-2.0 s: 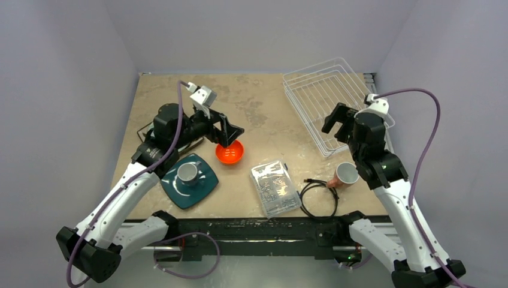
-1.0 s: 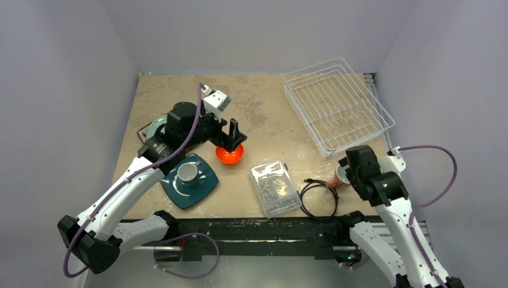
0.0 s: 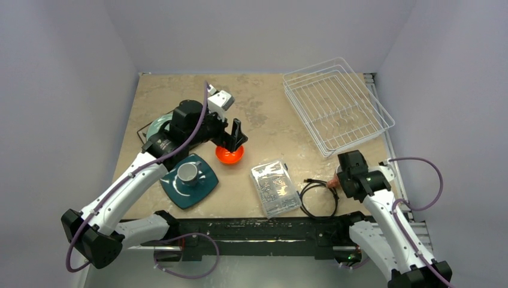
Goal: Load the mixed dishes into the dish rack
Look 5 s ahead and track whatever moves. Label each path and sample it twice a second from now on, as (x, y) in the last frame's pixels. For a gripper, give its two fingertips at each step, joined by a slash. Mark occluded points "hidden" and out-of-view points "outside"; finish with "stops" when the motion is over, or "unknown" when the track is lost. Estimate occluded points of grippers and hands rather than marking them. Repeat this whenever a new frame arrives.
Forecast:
pink mug: (344, 175) (343, 175) (352, 168) (352, 140) (302, 130) hidden (254, 138) (251, 135) (257, 136) (268, 136) (262, 131)
robot's left gripper: (229, 125)/(247, 138) (230, 126)/(248, 138) (231, 126)/(248, 138) (231, 127)/(248, 139) (233, 126)/(250, 139) (236, 124)/(250, 133) (241, 130)/(249, 135) (246, 132)/(248, 133) (251, 141)/(251, 142) (262, 133)/(262, 133) (260, 127)/(260, 127)
robot's right gripper: (345, 179)/(348, 186) (349, 184)/(349, 184) (358, 181)/(358, 181) (371, 148)/(372, 148) (314, 121)/(315, 121) (270, 143)/(271, 143) (269, 142)/(269, 142) (264, 138)/(264, 138) (263, 145)/(290, 141) (274, 144)/(291, 140) (274, 136)/(278, 136)

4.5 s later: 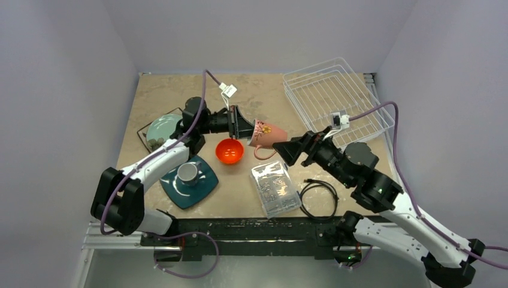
pink mug: (268, 136) (262, 131) (261, 132) (263, 136) (263, 135) (263, 134) (272, 137) (318, 134) (327, 138) (328, 109) (321, 90)
robot's left gripper: (262, 133)/(262, 133) (260, 127)/(260, 127) (257, 130)/(257, 130) (258, 130)/(258, 131) (258, 130)/(258, 130) (257, 128)/(257, 128) (250, 121)/(256, 127) (219, 120)/(238, 122) (204, 110)/(226, 115) (206, 97)/(228, 109) (212, 98)/(231, 112)
robot's right gripper: (274, 144)/(290, 140) (274, 136)/(278, 135) (278, 136)/(281, 139) (266, 141)/(267, 141) (265, 138)/(264, 137) (263, 131)/(261, 131) (268, 133)/(270, 134) (321, 127)/(337, 134) (325, 127)/(345, 132) (324, 90)/(343, 93) (317, 79)/(334, 80)

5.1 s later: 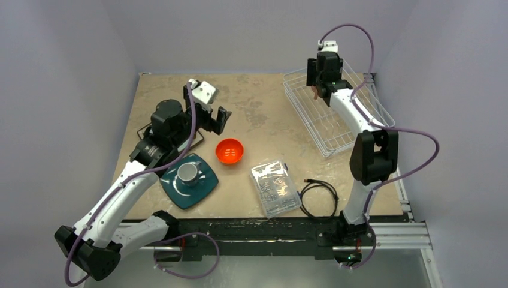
pink mug: (319, 88) (311, 93) (303, 90) stops
robot's left gripper: (211, 98)/(230, 112) (210, 96)/(228, 108) (211, 95)/(228, 106) (211, 94)/(226, 103) (211, 94)/(224, 101) (213, 94)/(225, 100) (220, 98)/(232, 104) (230, 131)/(245, 131) (238, 150)/(249, 148) (242, 155)/(245, 154) (250, 141)/(250, 141)
robot's right gripper: (316, 76)/(332, 77) (306, 85)/(320, 83) (299, 82)/(312, 79) (295, 85)/(308, 82) (295, 79)/(313, 76) (292, 87)/(313, 89) (264, 145)/(285, 141) (284, 137)/(307, 136) (283, 140)/(305, 139) (280, 142)/(302, 140) (278, 144)/(300, 142)

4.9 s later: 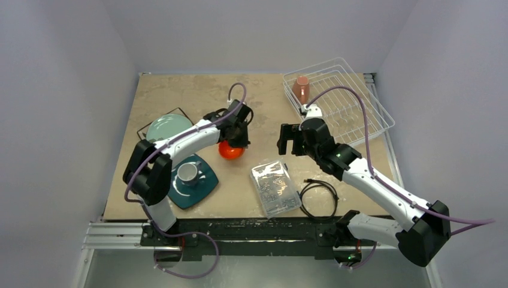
orange bowl: (232, 147) (258, 109) (265, 118) (266, 118) (266, 118) (266, 117) (271, 119) (282, 124) (314, 111) hidden hidden
robot's left gripper: (247, 146)/(247, 146) (263, 109)/(263, 109) (268, 115)/(268, 115) (269, 116)/(269, 116) (269, 117)/(269, 117) (269, 115)/(269, 115) (268, 118)/(271, 114) (259, 118)/(267, 115) (246, 115)/(258, 117) (246, 119)/(258, 123) (252, 121)/(264, 124)
robot's right gripper: (279, 143)/(301, 141) (271, 146)/(291, 140) (257, 130)/(281, 125) (257, 125)/(281, 120) (256, 125)/(274, 122) (257, 124)/(273, 121) (260, 126)/(277, 123) (273, 130)/(289, 128) (302, 118)/(319, 119) (323, 82)/(339, 84) (332, 81)/(346, 83)

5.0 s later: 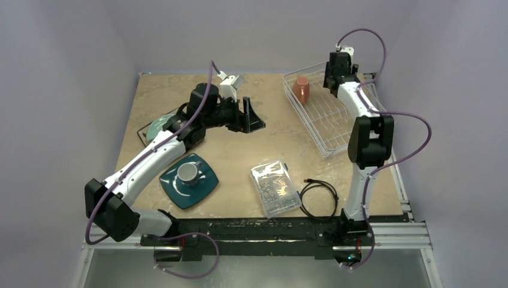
robot's left gripper: (253, 122)/(265, 125) (257, 125)/(267, 126) (257, 124)/(267, 125) (258, 124)/(268, 124) (258, 124)/(268, 125) (251, 120)/(262, 121) (236, 114)/(249, 117) (224, 112)/(239, 114) (210, 141)/(225, 142) (192, 173)/(203, 170) (186, 173)/(196, 159)
robot's right gripper: (333, 82)/(347, 84) (332, 83)/(346, 83) (333, 82)/(346, 82) (326, 83)/(346, 82) (324, 80)/(344, 82) (328, 87)/(350, 96) (306, 83)/(326, 89) (267, 144)/(287, 141) (270, 153)/(290, 149) (270, 158)/(289, 150) (269, 159)/(288, 151)

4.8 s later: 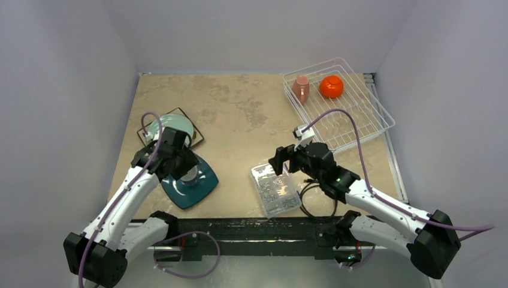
grey-blue mug: (187, 173) (187, 173) (185, 176) (200, 152) (223, 137) (229, 135) (226, 134) (228, 129) (233, 129) (274, 131) hidden
robot's left gripper: (188, 171)/(197, 164) (189, 172)/(194, 159) (190, 172)/(191, 169) (191, 156)/(191, 155) (230, 129)/(231, 129) (227, 141)/(227, 142) (227, 140)/(227, 141) (228, 138)/(228, 139) (226, 134)/(232, 144) (212, 127)/(225, 139) (204, 108)/(220, 115)
robot's right gripper: (269, 160)/(288, 151) (269, 160)/(288, 152) (268, 161)/(287, 153) (267, 162)/(286, 155) (262, 162)/(280, 156) (255, 155)/(266, 151) (236, 151)/(238, 148) (224, 150)/(224, 150) (226, 150)/(226, 150) (263, 147)/(264, 148) (318, 140)/(319, 141)

